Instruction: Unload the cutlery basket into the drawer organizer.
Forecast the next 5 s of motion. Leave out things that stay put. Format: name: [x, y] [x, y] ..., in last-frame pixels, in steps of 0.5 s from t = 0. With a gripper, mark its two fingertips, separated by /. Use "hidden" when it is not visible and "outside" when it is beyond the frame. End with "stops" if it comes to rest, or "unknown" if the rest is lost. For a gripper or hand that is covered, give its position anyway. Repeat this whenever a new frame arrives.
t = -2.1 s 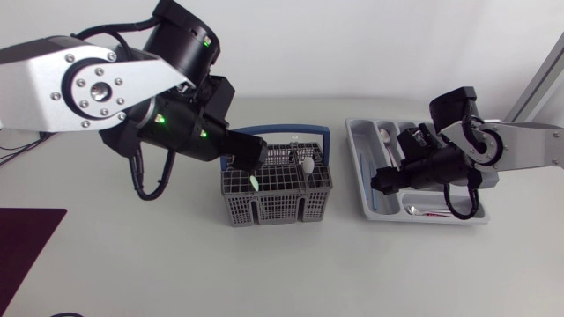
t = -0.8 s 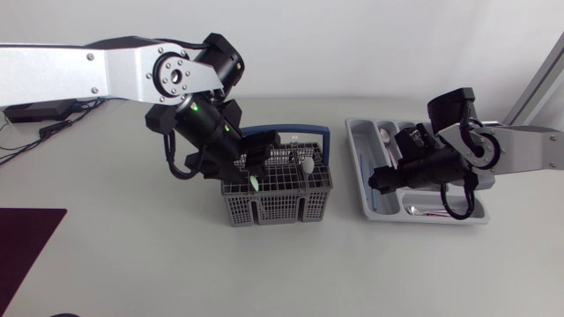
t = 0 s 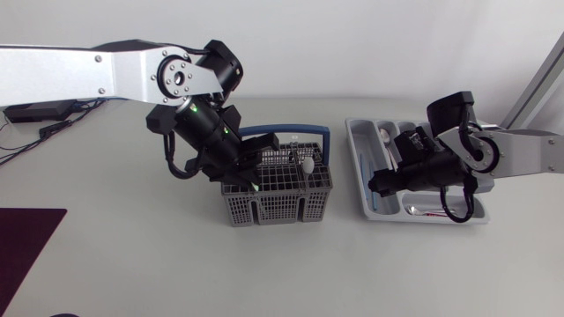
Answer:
light green plastic spoon: [256, 192] [256, 192] [256, 191] [255, 185] [253, 178] [255, 176] [261, 179] [267, 181] [281, 189] [290, 213] [298, 224]
robot's left gripper: [249, 192]/[264, 189] [252, 190]/[261, 188] [256, 186]/[259, 185] [252, 175]/[256, 173] [251, 170]/[255, 169] [249, 170]/[253, 169] [244, 155]/[248, 154] [255, 162]/[259, 161] [276, 187]/[280, 188] [281, 217]/[283, 221] [289, 224]/[291, 228]
robot's right gripper: [368, 188]/[386, 184] [368, 191]/[386, 186] [369, 190]/[387, 185] [364, 188]/[382, 183] [318, 218]/[334, 200] [308, 231]/[325, 209] [305, 233]/[321, 210] [306, 233]/[324, 202] [311, 248]/[323, 206] [310, 265]/[312, 219] [307, 256]/[302, 217]

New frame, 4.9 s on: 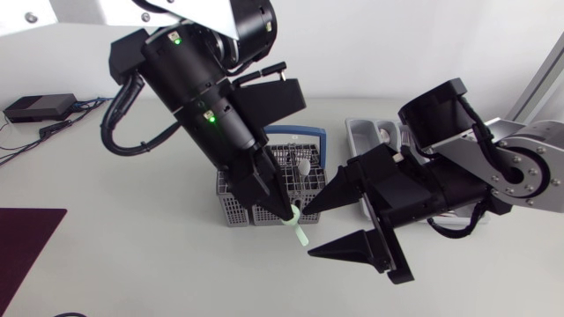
light green plastic spoon: [296, 224] [303, 226] [308, 233] [326, 225] [376, 205] [409, 196] [420, 196] [431, 199] [438, 213] stops
robot's left gripper: [286, 227]/[287, 231] [296, 226]/[298, 231] [301, 231]/[303, 235] [305, 165]/[326, 183] [275, 146]/[305, 157] [273, 154]/[305, 165] [271, 154]/[304, 165] [272, 155]/[306, 165] [271, 155]/[305, 165] [276, 157]/[311, 171] [267, 164]/[301, 178]
robot's right gripper: [307, 257]/[302, 215] [304, 245]/[300, 224] [305, 241]/[304, 239] [314, 243]/[314, 243] [370, 208]/[370, 208] [434, 189]/[434, 189] [446, 195]/[446, 195] [428, 206]/[429, 205] [435, 216]/[444, 200] [428, 212]/[447, 185] [355, 185]/[377, 163]

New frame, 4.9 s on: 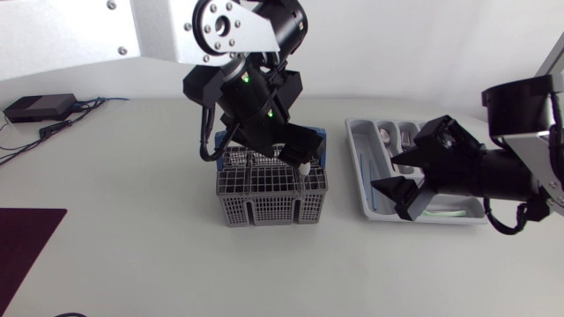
robot's left gripper: [270, 161]/[304, 175] [260, 165]/[291, 182] [257, 178]/[282, 205] [252, 173]/[277, 202] [248, 173]/[273, 204] [248, 172]/[273, 204] [245, 172]/[270, 204] [245, 172]/[270, 204] [245, 171]/[271, 205] [245, 171]/[271, 205] [243, 175]/[269, 209]
robot's right gripper: [370, 187]/[392, 163] [317, 178]/[339, 163] [297, 177]/[317, 167] [295, 173]/[309, 166] [298, 170]/[302, 168] [300, 150]/[302, 149] [298, 162]/[310, 157] [299, 171]/[312, 166] [301, 171]/[305, 169] [303, 168]/[303, 168] [304, 151]/[304, 151]

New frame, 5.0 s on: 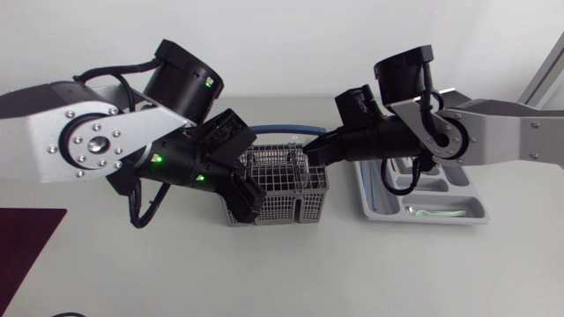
white plastic spoon: [305, 167] [306, 172] [309, 173] [314, 166] [347, 174] [398, 192] [431, 205] [434, 209] [435, 210] hidden [435, 210]
robot's left gripper: [243, 175]/[269, 209] [241, 176]/[266, 210] [239, 174]/[265, 209] [239, 173]/[264, 209] [236, 174]/[261, 208] [231, 189]/[256, 222] [230, 190]/[255, 224] [224, 194]/[249, 227] [190, 190]/[217, 219] [192, 205]/[200, 213] [211, 202]/[217, 208]
robot's right gripper: [304, 151]/[304, 151] [302, 151]/[302, 151] [303, 157]/[303, 157] [302, 156]/[302, 156] [358, 129]/[358, 129] [421, 169]/[421, 169] [434, 190]/[434, 190] [423, 201]/[448, 188] [406, 197]/[438, 176] [348, 198]/[351, 196] [321, 187]/[321, 187]

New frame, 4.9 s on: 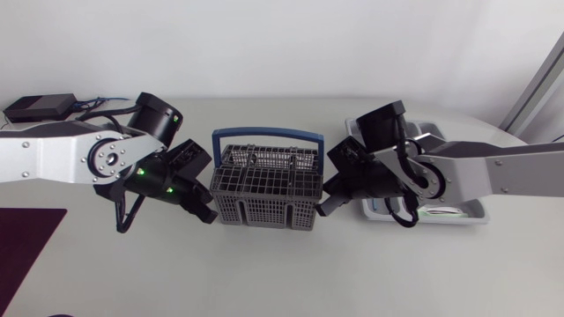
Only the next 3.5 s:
robot's left gripper: [210, 204]/[215, 210] [213, 200]/[218, 205] [201, 177]/[207, 183] [223, 189]/[229, 193] [216, 172]/[223, 177] [157, 153]/[165, 158] [95, 160]/[132, 173] [64, 178]/[115, 188]
robot's right gripper: [322, 190]/[323, 190] [320, 180]/[320, 180] [335, 161]/[335, 161] [309, 181]/[309, 181] [312, 159]/[312, 159] [376, 151]/[376, 151] [418, 169]/[456, 153] [437, 184]/[492, 169]

